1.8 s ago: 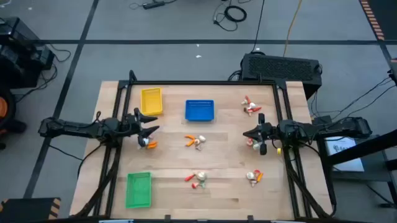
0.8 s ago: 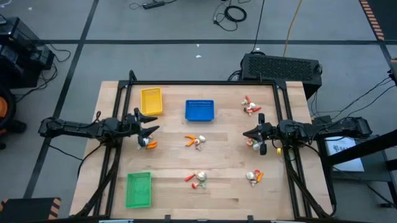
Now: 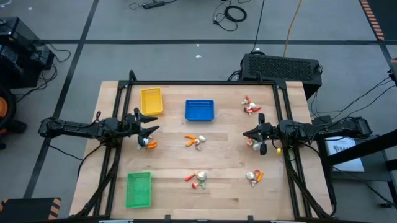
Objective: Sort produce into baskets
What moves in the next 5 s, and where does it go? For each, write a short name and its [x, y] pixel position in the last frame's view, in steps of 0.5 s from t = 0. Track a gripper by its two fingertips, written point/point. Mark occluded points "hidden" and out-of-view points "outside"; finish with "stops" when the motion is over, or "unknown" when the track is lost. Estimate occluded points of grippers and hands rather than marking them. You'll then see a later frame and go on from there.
robot's left gripper: [158, 119]/[160, 127] [158, 119]/[160, 127] [158, 119]/[160, 127] [158, 118]/[159, 126] [156, 114]/[159, 122] [147, 104]/[150, 111] [155, 111]/[156, 120] [182, 130]/[182, 140] [189, 139]/[190, 148] stops
robot's right gripper: [243, 134]/[243, 134] [243, 134]/[243, 134] [243, 134]/[243, 134] [243, 134]/[243, 134] [243, 130]/[243, 130] [247, 123]/[247, 123] [219, 132]/[219, 132] [214, 148]/[214, 148] [214, 144]/[214, 144] stops

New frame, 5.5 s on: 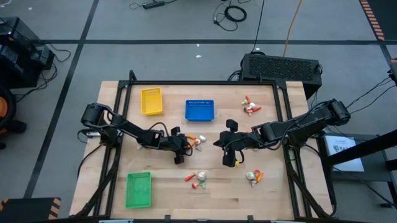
orange toy pepper: [191, 143] [181, 138] [161, 110] hidden hidden hidden [151, 107] stops
robot's left gripper: [189, 145]/[189, 148] [179, 137]/[179, 139] [156, 106]/[157, 108] [149, 103]/[151, 104] [148, 101]/[151, 103] [150, 102]/[154, 106] [164, 132]/[164, 137] [157, 142]/[158, 148] stops
robot's right gripper: [214, 144]/[214, 144] [214, 144]/[214, 144] [213, 143]/[213, 143] [212, 135]/[212, 135] [209, 134]/[209, 134] [207, 137]/[207, 137] [207, 139]/[207, 139] [204, 138]/[204, 138] stops

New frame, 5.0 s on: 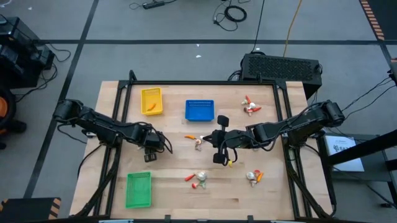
white toy garlic: [143, 142] [143, 142] [143, 142] [143, 142] [143, 142] [139, 143] [133, 143] [130, 143] stops
robot's left gripper: [154, 142]/[155, 148] [155, 143]/[155, 148] [156, 144]/[157, 146] [157, 142]/[157, 147] [156, 144]/[156, 150] [154, 144]/[154, 150] [154, 145]/[154, 147] [160, 144]/[161, 145] [159, 105]/[159, 106] [151, 96]/[151, 96] [151, 95]/[153, 99]

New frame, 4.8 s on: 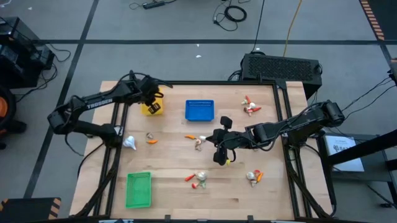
robot's left gripper: [151, 95]/[153, 98] [153, 98]/[156, 102] [166, 118]/[167, 123] [176, 150]/[175, 156] [191, 175]/[188, 181] [198, 179]/[196, 185] [201, 176]/[199, 182] [201, 176]/[198, 182] [201, 176]/[198, 182] stops
robot's right gripper: [206, 139]/[206, 139] [207, 139]/[207, 139] [207, 139]/[207, 139] [207, 139]/[207, 139] [227, 146]/[227, 146] [245, 164]/[245, 164] [263, 182]/[263, 182] [264, 178]/[264, 173] [264, 177]/[263, 171] [262, 178]/[262, 173] [267, 183]/[267, 183]

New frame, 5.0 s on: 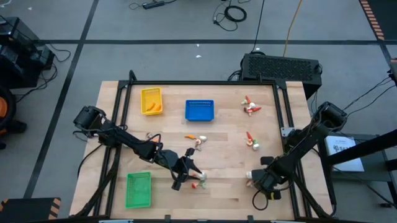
orange toy pepper: hidden hidden [230, 161] [228, 157] [227, 155] [226, 153] [225, 153] [224, 152] [209, 140] [187, 123] [156, 107]
robot's left gripper: [202, 174]/[200, 179] [208, 176]/[206, 182] [217, 160]/[217, 166] [220, 155]/[220, 160] [220, 154]/[221, 160] [221, 152]/[221, 158] [221, 154]/[221, 156] [220, 155]/[220, 155] [210, 142]/[210, 142] [166, 110]/[166, 111] [151, 101]/[151, 101]
robot's right gripper: [267, 183]/[267, 183] [245, 181]/[245, 181] [233, 160]/[233, 160] [232, 158]/[232, 158] [231, 155]/[231, 155] [229, 153]/[229, 153] [229, 153]/[229, 153] [229, 154]/[229, 152] [228, 156]/[230, 149] [226, 153]/[229, 146] [226, 152]/[229, 145]

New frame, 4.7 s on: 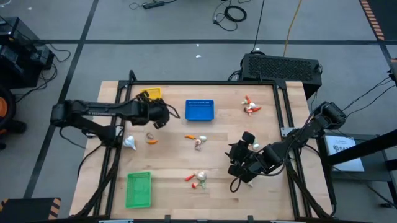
red-orange toy carrot: [247, 100] [247, 100] [247, 100] [247, 100] hidden hidden hidden hidden hidden hidden [169, 97]
robot's left gripper: [157, 104]/[157, 104] [151, 99]/[152, 100] [150, 98]/[152, 102] [162, 96]/[164, 100] [186, 107]/[187, 112] [187, 104]/[188, 109] [186, 101]/[187, 106] [186, 100]/[188, 105] [186, 101]/[188, 106] [169, 91]/[172, 95] [150, 82]/[154, 84]
robot's right gripper: [226, 152]/[229, 145] [226, 152]/[229, 145] [226, 152]/[229, 145] [225, 144]/[228, 137] [240, 111]/[245, 107] [246, 99]/[251, 96] [248, 104]/[253, 100] [247, 104]/[250, 101] [249, 97]/[249, 97] [229, 94]/[230, 93] [185, 95]/[185, 94]

